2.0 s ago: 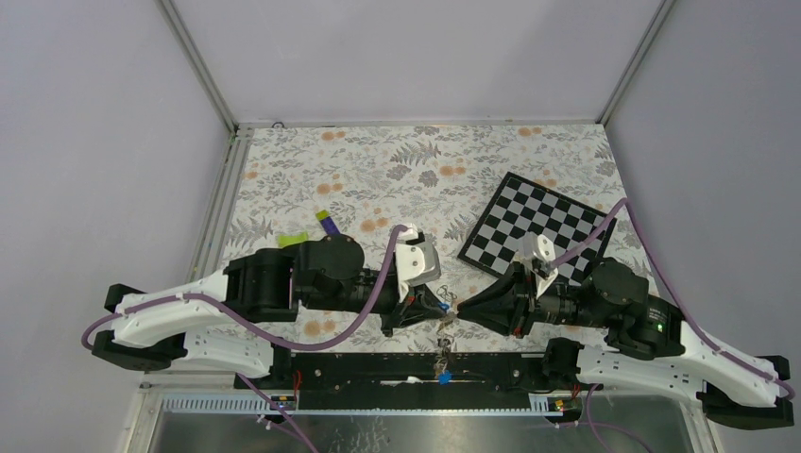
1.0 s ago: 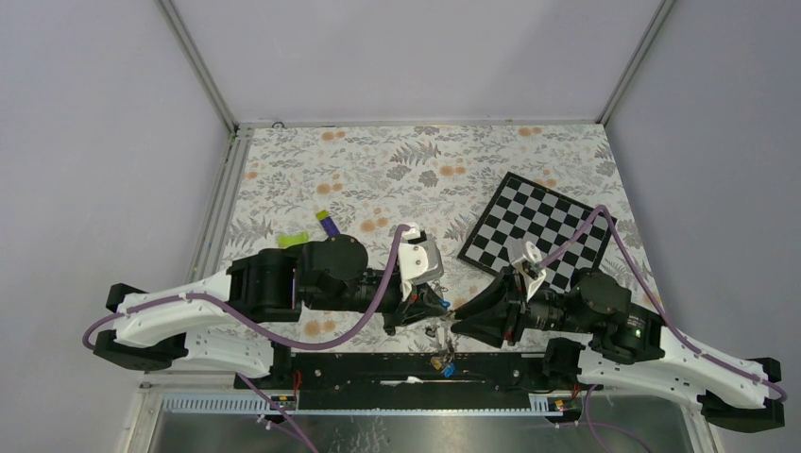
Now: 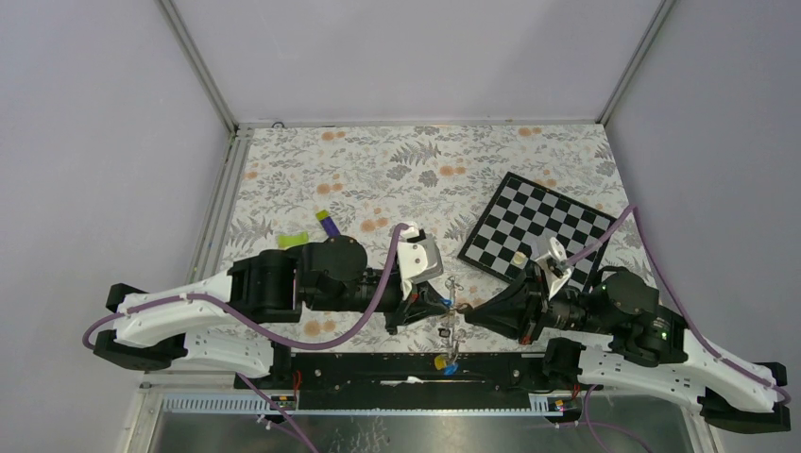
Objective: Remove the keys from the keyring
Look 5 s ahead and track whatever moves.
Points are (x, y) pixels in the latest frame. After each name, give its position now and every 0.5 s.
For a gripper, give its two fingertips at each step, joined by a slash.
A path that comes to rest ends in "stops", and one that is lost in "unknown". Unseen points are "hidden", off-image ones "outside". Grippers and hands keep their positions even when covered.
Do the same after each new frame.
large metal keyring with tagged keys: (449, 330) (455, 324) (463, 333) (457, 338) (456, 335) (456, 332) (459, 333) (451, 344) (453, 351) (461, 354) (465, 354)
robot's left gripper: (450, 309)/(450, 309) (452, 311)/(452, 312) (449, 309)/(450, 312) (449, 309)/(450, 313) (449, 305)/(452, 318) (444, 290)/(452, 326) (452, 292)/(459, 326) (458, 297)/(464, 330) (466, 311)/(470, 339) (468, 318)/(469, 333) (470, 325)/(471, 331)
robot's right gripper: (462, 315)/(462, 314) (461, 310)/(461, 310) (470, 318)/(470, 318) (465, 319)/(466, 319) (470, 318)/(470, 318) (467, 319)/(467, 318) (470, 320)/(470, 319) (467, 329)/(467, 329) stops

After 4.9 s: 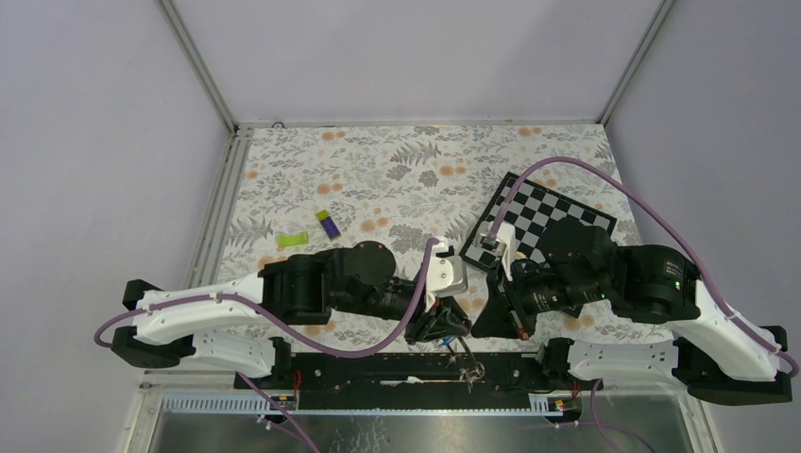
large metal keyring with tagged keys: (466, 354) (464, 355) (455, 353) (446, 351) (445, 349) (444, 346) (446, 337) (437, 313) (446, 313) (443, 318) (456, 328)
robot's left gripper: (470, 324)/(471, 331) (470, 327)/(470, 331) (469, 326)/(470, 332) (466, 322)/(468, 334) (467, 324)/(468, 331) (469, 330)/(469, 330) (463, 323)/(463, 323) (446, 282)/(446, 282) (463, 281)/(463, 281) (469, 294)/(469, 294) (480, 307)/(480, 307)
robot's right gripper: (470, 331)/(470, 330) (470, 331)/(470, 331) (470, 331)/(470, 331) (468, 330)/(468, 329) (467, 330)/(468, 330) (470, 330)/(470, 329) (478, 319)/(481, 303) (498, 293)/(500, 276) (469, 304)/(472, 270) (466, 320)/(465, 276) (464, 325)/(461, 280)

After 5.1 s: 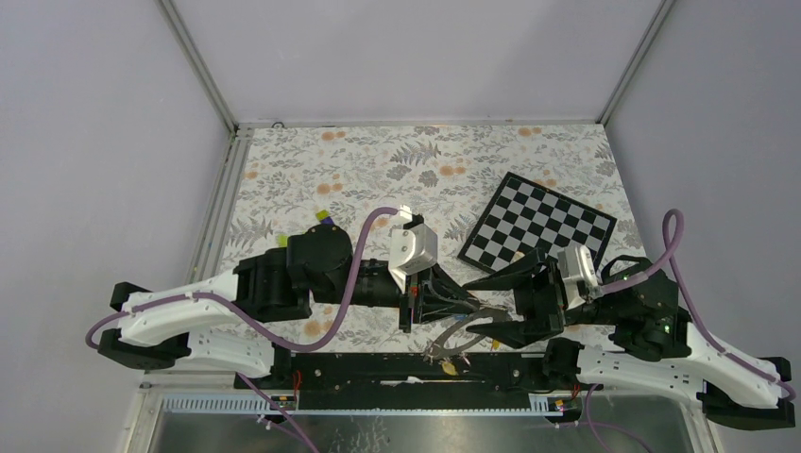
large metal keyring with tagged keys: (462, 332) (454, 333) (452, 330) (455, 339) (454, 327) (455, 318) (456, 317) (456, 318) (459, 320) (458, 311) (459, 320)
robot's left gripper: (481, 308)/(481, 308) (481, 309)/(481, 309) (481, 309)/(481, 309) (483, 307)/(483, 307) (485, 305)/(485, 305) (486, 300)/(486, 300) (485, 291)/(485, 291) stops
robot's right gripper: (463, 325)/(459, 285) (458, 325)/(455, 303) (457, 322)/(455, 307) (461, 321)/(459, 307) (459, 309)/(458, 296) (461, 302)/(460, 289) (458, 297)/(459, 284) (458, 304)/(458, 291) (465, 309)/(465, 296) (474, 304)/(474, 297) (473, 314)/(472, 290)

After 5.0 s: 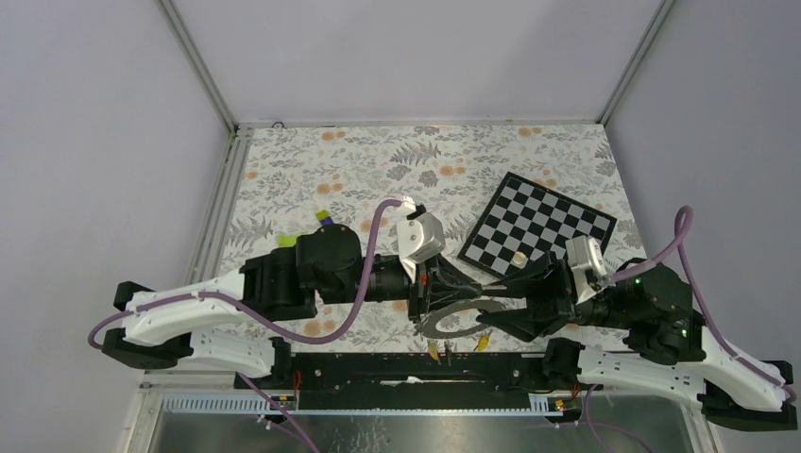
large metal keyring with tagged keys: (459, 320) (456, 330) (456, 335) (459, 340) (457, 339) (459, 338) (459, 341) (461, 342) (461, 336) stops
robot's left gripper: (483, 292)/(483, 292) (485, 301)/(485, 302) (486, 309)/(486, 309) (486, 314)/(486, 314) (486, 314)/(486, 314) (486, 314)/(486, 314) (486, 316)/(486, 316) (486, 317)/(486, 317) (486, 317)/(486, 317) (486, 317)/(486, 317) (486, 308)/(486, 308)
robot's right gripper: (473, 315)/(471, 289) (462, 316)/(461, 292) (461, 325)/(459, 296) (464, 335)/(459, 308) (472, 342)/(464, 309) (470, 341)/(464, 304) (478, 342)/(471, 297) (473, 343)/(467, 296) (479, 353)/(471, 313) (467, 344)/(462, 305) (465, 337)/(461, 302)

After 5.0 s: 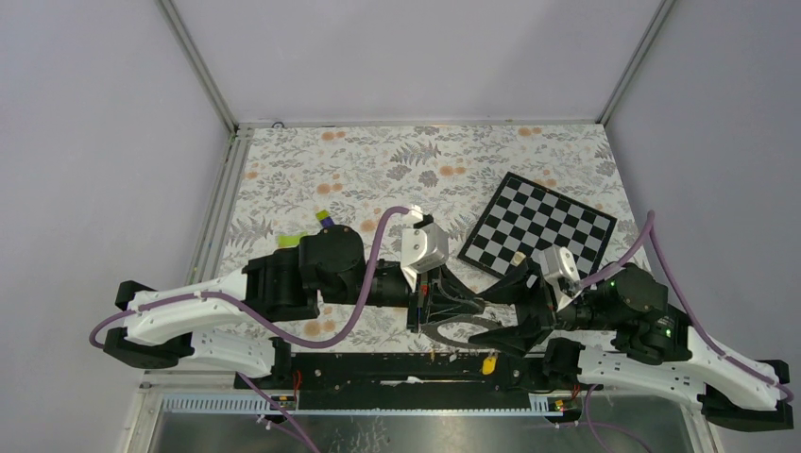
large metal keyring with tagged keys: (464, 332) (464, 327) (462, 323) (467, 327) (472, 332) (475, 333) (470, 331) (469, 314) (476, 321) stops
robot's right gripper: (465, 336)/(461, 302) (464, 335)/(460, 296) (461, 323)/(459, 304) (470, 331)/(467, 298) (471, 331)/(468, 295) (471, 325)/(469, 291) (481, 326)/(480, 286) (484, 327)/(483, 290) (476, 328)/(475, 290) (471, 326)/(470, 292) (470, 320)/(469, 300)

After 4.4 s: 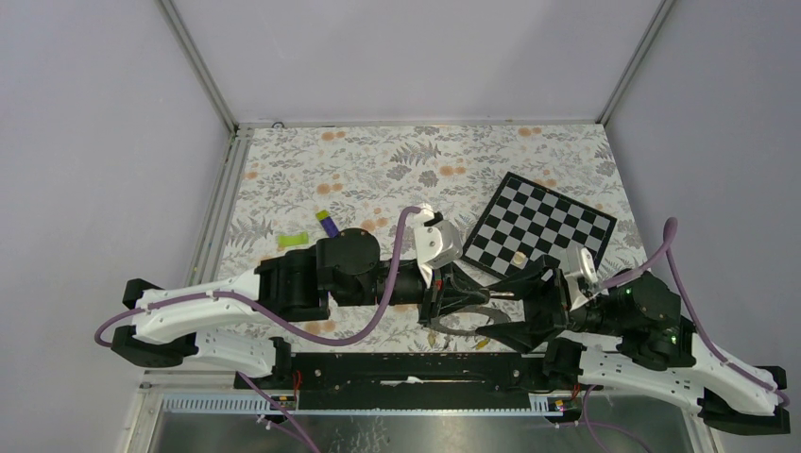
robot's right gripper: (473, 327)/(471, 292) (470, 322)/(469, 299) (470, 322)/(468, 296) (468, 317)/(467, 297) (469, 317)/(468, 298) (469, 317)/(468, 297) (469, 311)/(469, 298) (470, 311)/(470, 296) (473, 309)/(473, 293) stops

